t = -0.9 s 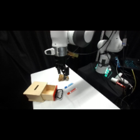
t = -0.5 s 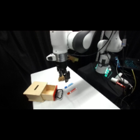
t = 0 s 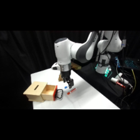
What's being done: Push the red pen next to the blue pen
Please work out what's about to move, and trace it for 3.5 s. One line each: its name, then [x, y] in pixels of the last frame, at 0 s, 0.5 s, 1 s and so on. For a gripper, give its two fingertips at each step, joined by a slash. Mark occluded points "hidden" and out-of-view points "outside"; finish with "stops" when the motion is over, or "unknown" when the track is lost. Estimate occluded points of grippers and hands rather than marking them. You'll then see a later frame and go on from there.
red marker pen: [72, 91] [72, 91] [72, 91] [72, 91] [71, 90] [68, 87] [67, 85] [67, 85]
gripper: [65, 82]/[70, 88] [69, 87]/[75, 93] [72, 90]/[78, 97] [73, 92]/[79, 98] [72, 91]/[77, 97] [69, 88]/[73, 93] [68, 85]/[72, 90] [68, 78]/[73, 83]

